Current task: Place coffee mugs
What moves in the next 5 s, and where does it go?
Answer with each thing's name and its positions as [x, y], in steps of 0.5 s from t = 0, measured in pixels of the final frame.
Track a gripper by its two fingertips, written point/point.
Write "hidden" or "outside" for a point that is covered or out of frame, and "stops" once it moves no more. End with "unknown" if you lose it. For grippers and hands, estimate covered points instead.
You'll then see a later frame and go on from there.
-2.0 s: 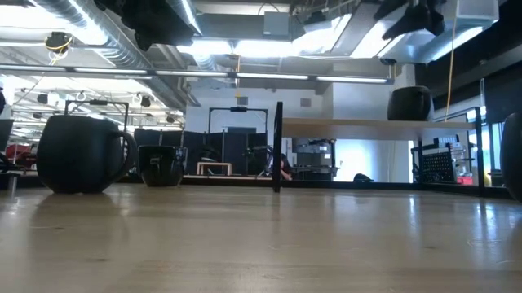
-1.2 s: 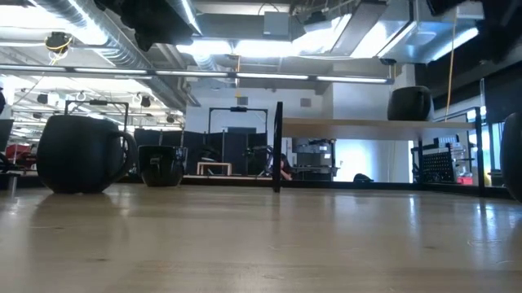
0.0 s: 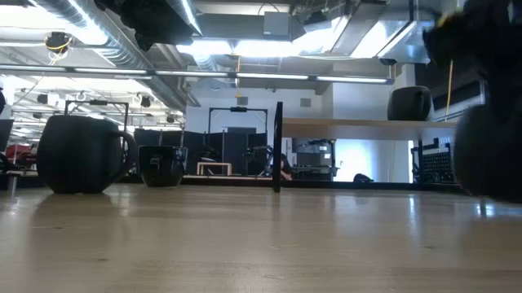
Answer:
round matte black mug: [500, 153] [462, 143] [461, 161] [461, 161] [461, 161] [461, 161] [460, 161] [459, 161] [448, 147] [407, 74] [364, 45]
robot's left gripper: [192, 43]/[192, 35] [192, 43]/[192, 35] [191, 44]/[191, 37] [191, 45]/[191, 37] [191, 45]/[191, 37] [190, 44]/[190, 36] [190, 44]/[190, 36] [190, 45]/[190, 37] [191, 45]/[191, 38] [191, 43]/[191, 36] [193, 51]/[194, 46]
robot's right gripper: [501, 122]/[501, 123] [471, 121]/[471, 121] [460, 135]/[459, 136] [458, 78]/[451, 89] [475, 64]/[493, 75] [477, 109]/[514, 116] [478, 146]/[510, 149] [471, 179]/[494, 179] [474, 171]/[481, 171] [435, 77]/[441, 79] [371, 43]/[376, 44]

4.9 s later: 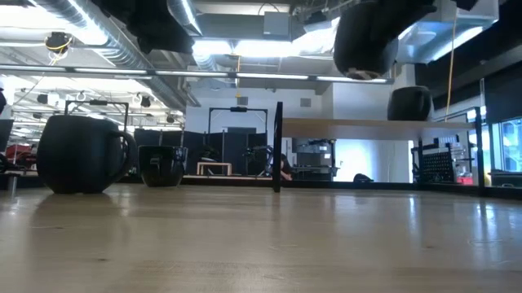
round matte black mug: [365, 42] [358, 54] [356, 72] [355, 89] [352, 97] [352, 99] [353, 101] stops
robot's right gripper: [372, 43]/[377, 44] [364, 54]/[368, 54] [359, 73]/[363, 73] [357, 95]/[360, 95] [353, 99]/[356, 100] [353, 109]/[356, 109] [355, 110]/[358, 110] [355, 109]/[359, 109] [355, 110]/[362, 110] [353, 101]/[366, 101] [344, 69]/[356, 72]

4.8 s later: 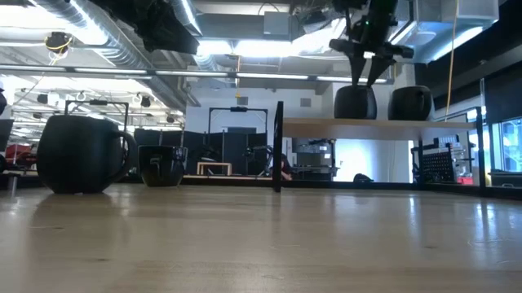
round matte black mug: hidden hidden hidden hidden hidden hidden hidden [437, 112] [351, 128] [325, 146] [321, 158]
robot's left gripper: [197, 51]/[199, 47] [197, 51]/[199, 46] [196, 49]/[197, 42] [190, 49]/[189, 41] stops
robot's right gripper: [355, 87]/[367, 88] [336, 41]/[348, 48] outside outside outside outside outside [469, 99]/[469, 100] [315, 124]/[315, 124] [306, 141]/[306, 142] [301, 145]/[305, 148]

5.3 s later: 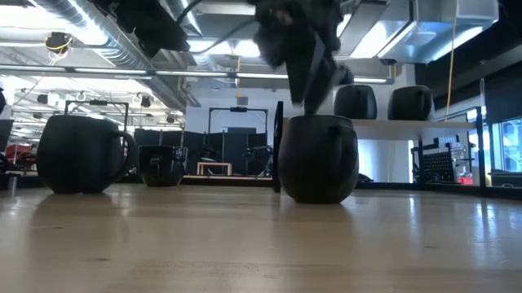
round matte black mug: [318, 159] [318, 159] [318, 159] [318, 159] [318, 159] [318, 159] [318, 135] [316, 91] [314, 71] [305, 75] [303, 91]
robot's left gripper: [189, 48]/[186, 40] [188, 50]/[185, 41] [187, 51]/[184, 42] [184, 56]/[181, 48] [183, 56]/[180, 48] [182, 57]/[180, 48] [182, 56]/[179, 48] [170, 13]/[165, 4] [179, 14]/[175, 8] [181, 21]/[178, 15] [184, 18]/[181, 13]
robot's right gripper: [298, 106]/[309, 115] [325, 30]/[345, 41] [353, 92]/[381, 110] [334, 121]/[365, 133] [322, 151]/[349, 157] [332, 159]/[339, 160] [332, 132]/[339, 133] [331, 59]/[337, 62] [322, 48]/[327, 49] [304, 67]/[307, 68] [306, 84]/[310, 85]

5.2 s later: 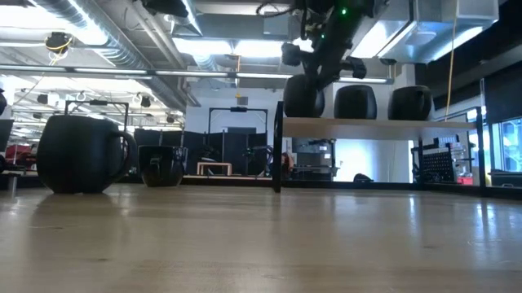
robot's left gripper: [187, 14]/[184, 9] [187, 14]/[184, 9] [187, 13]/[184, 9] [187, 13]/[184, 9] [187, 14]/[184, 10] [184, 19]/[181, 13] [134, 61]/[131, 49] [97, 89]/[98, 80] [84, 112]/[83, 105] [78, 132]/[76, 127] [75, 142]/[73, 141]
robot's right gripper: [307, 90]/[310, 91] [302, 98]/[306, 99] [298, 99]/[306, 100] [294, 94]/[308, 97] [294, 71]/[309, 73] [268, 36]/[283, 44] [254, 55]/[270, 68] [265, 46]/[279, 63] [277, 40]/[290, 56] stops

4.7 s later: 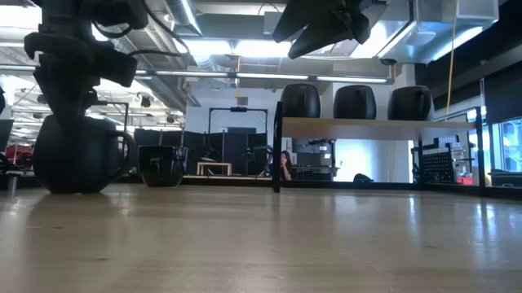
round matte black mug: [82, 154] [96, 146] [157, 124] [202, 101] [206, 108] [223, 94] [282, 62] [315, 50] [311, 70] [307, 87] [306, 88]
robot's left gripper: [73, 141]/[70, 136] [93, 131]/[92, 130] [140, 111]/[139, 110] [187, 84]/[186, 83] [190, 84]/[189, 83] [186, 49]/[177, 39] [156, 4]/outside [152, 14]/[149, 4] stops
robot's right gripper: [276, 42]/[290, 56] [269, 41]/[284, 57] [237, 70]/[251, 85] [233, 76]/[247, 86] [234, 87]/[237, 90] [249, 71]/[251, 73] [308, 6]/[311, 10] [331, 35]/[335, 37] [314, 64]/[318, 66] [311, 75]/[315, 76] [309, 75]/[313, 77]

